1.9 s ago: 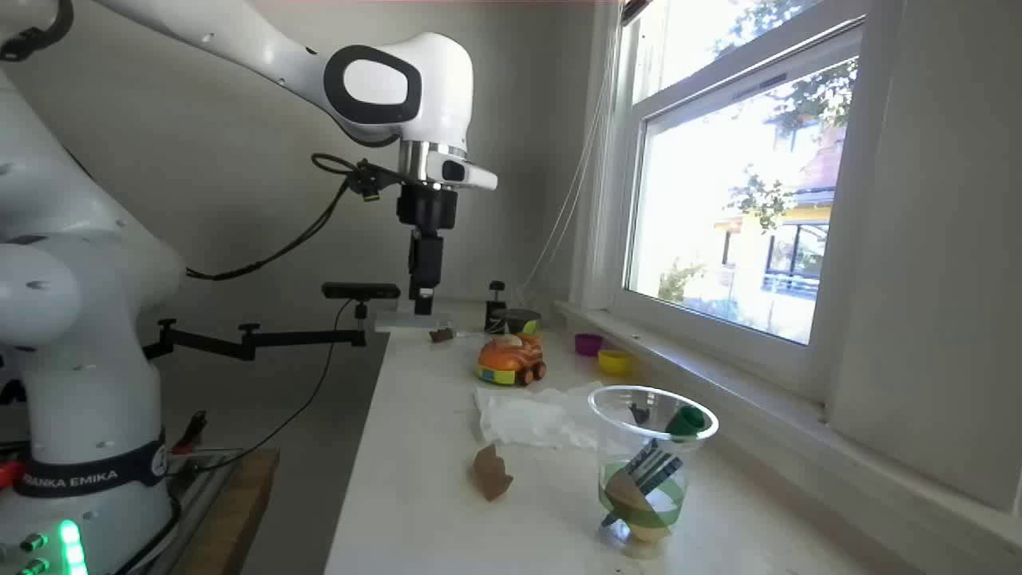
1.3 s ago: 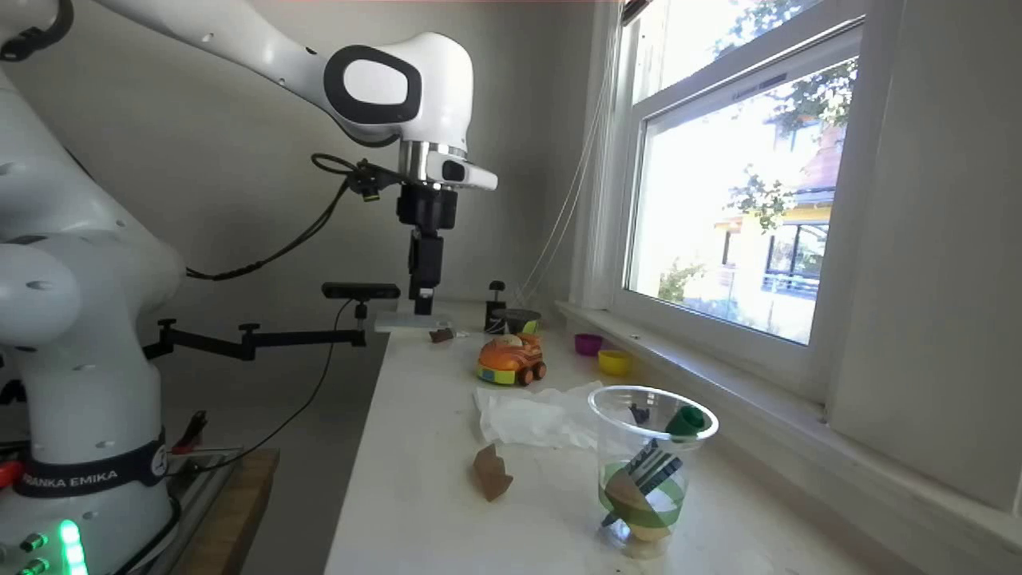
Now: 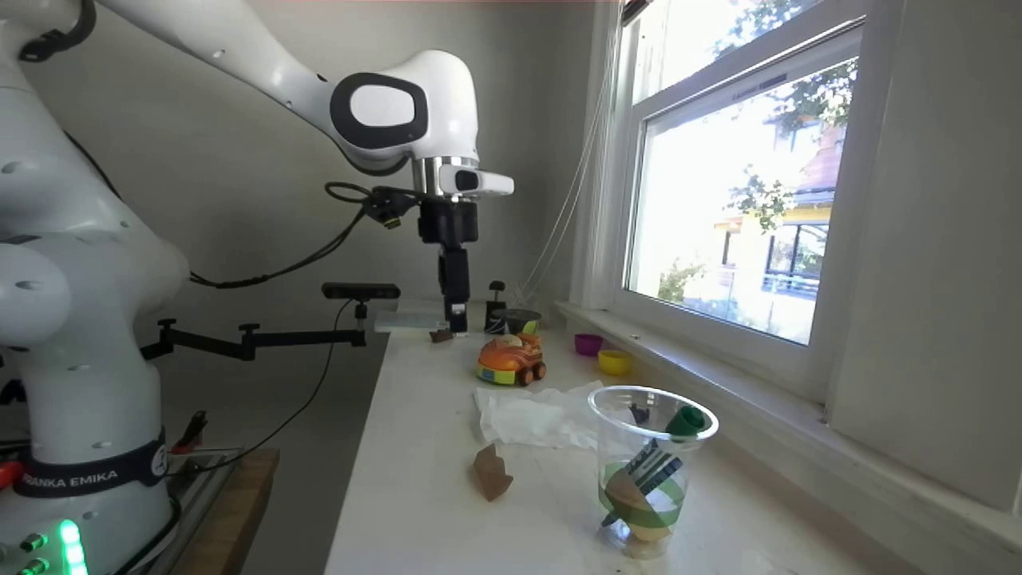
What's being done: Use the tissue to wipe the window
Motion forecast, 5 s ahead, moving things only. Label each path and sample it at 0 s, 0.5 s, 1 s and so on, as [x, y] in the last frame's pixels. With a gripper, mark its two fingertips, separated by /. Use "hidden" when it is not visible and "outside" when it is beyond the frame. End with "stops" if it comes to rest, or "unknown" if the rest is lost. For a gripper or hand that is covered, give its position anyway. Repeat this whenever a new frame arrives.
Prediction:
white tissue: [541, 417] [542, 417] [545, 417] [556, 411] [578, 397] [628, 354] [682, 291] [694, 265] [678, 264] [674, 256] [671, 241]
gripper: [459, 332]/[454, 322] [502, 387]/[506, 375] [528, 430]/[538, 413] [556, 420]/[559, 414] [558, 418]/[558, 417] [623, 340]/[623, 340] [672, 269]/[671, 269] [679, 251]/[678, 251] [670, 252]/[669, 252] [680, 244]/[679, 244] [686, 223]/[686, 223]

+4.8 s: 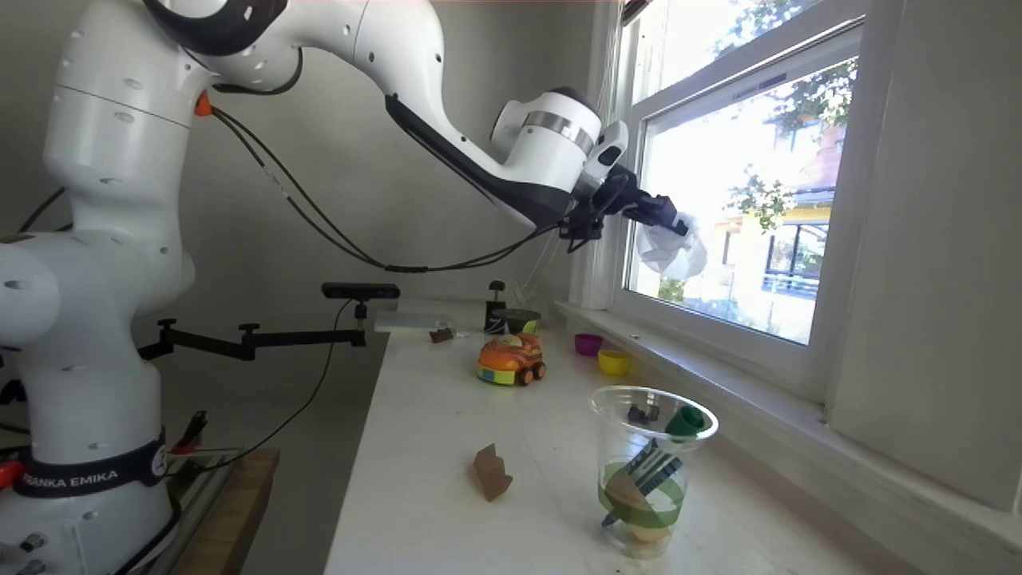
white tissue: [671, 246] [671, 233] [671, 221] [687, 221] [714, 230] [742, 239] [691, 247] [649, 249] [662, 247] [686, 244] [713, 244]
gripper: [684, 233]/[683, 233] [688, 210]/[687, 210] [686, 202]/[686, 202] [693, 208]/[693, 208] [757, 206]/[757, 206] [755, 221]/[754, 221] [693, 232]/[693, 232] [648, 235]/[647, 235] [674, 241]/[674, 241] [697, 234]/[696, 234] [743, 223]/[743, 224]

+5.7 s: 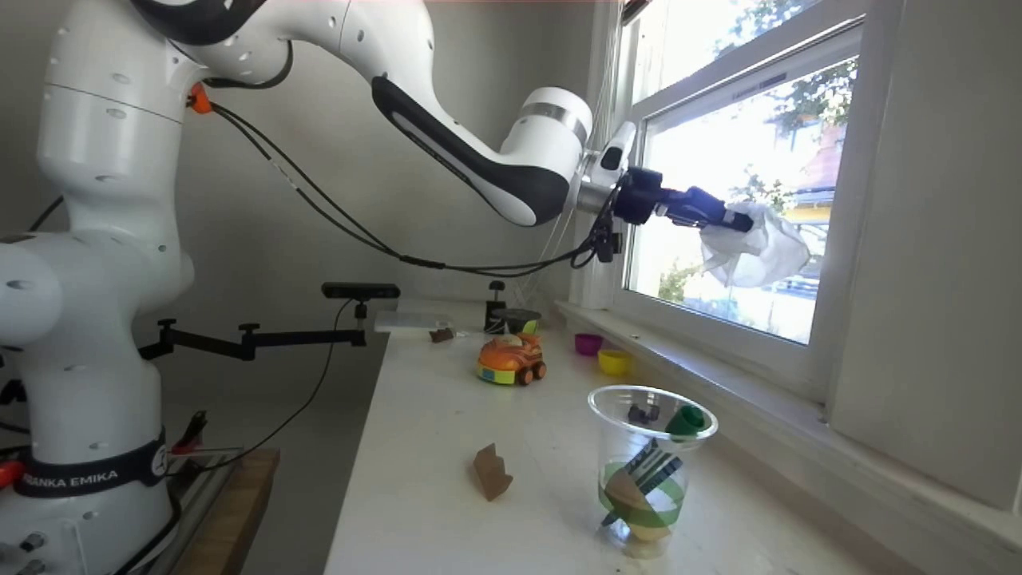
white tissue: [752, 246] [708, 251] [665, 257] [649, 263] [686, 262] [671, 295] [641, 334] [633, 337] [631, 314] [610, 314] [584, 339]
gripper: [748, 228]/[748, 228] [699, 241]/[699, 241] [647, 243]/[646, 243] [647, 253]/[647, 253] [689, 246]/[689, 246] [682, 276]/[682, 276] [623, 335]/[623, 335] [615, 344]/[615, 343] [630, 296]/[630, 296] [612, 298]/[612, 298] [583, 328]/[583, 328]

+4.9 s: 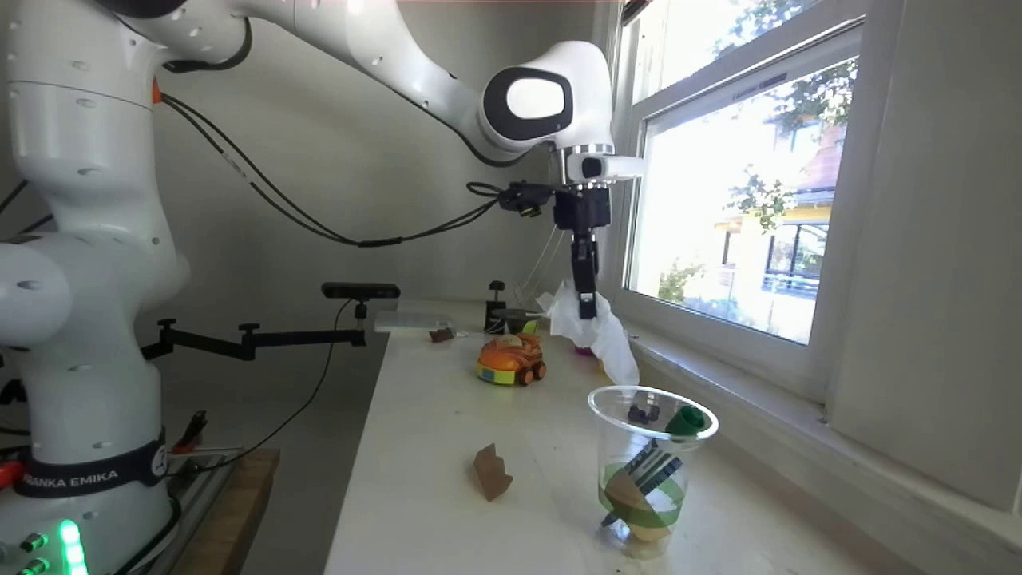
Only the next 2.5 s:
white tissue: [589, 327] [568, 366] [560, 392] [558, 403] stops
gripper: [590, 318]/[590, 318] [566, 355]/[566, 355] [555, 388]/[555, 388] [551, 414]/[556, 408] [563, 379]/[575, 363] [561, 292]/[557, 276]

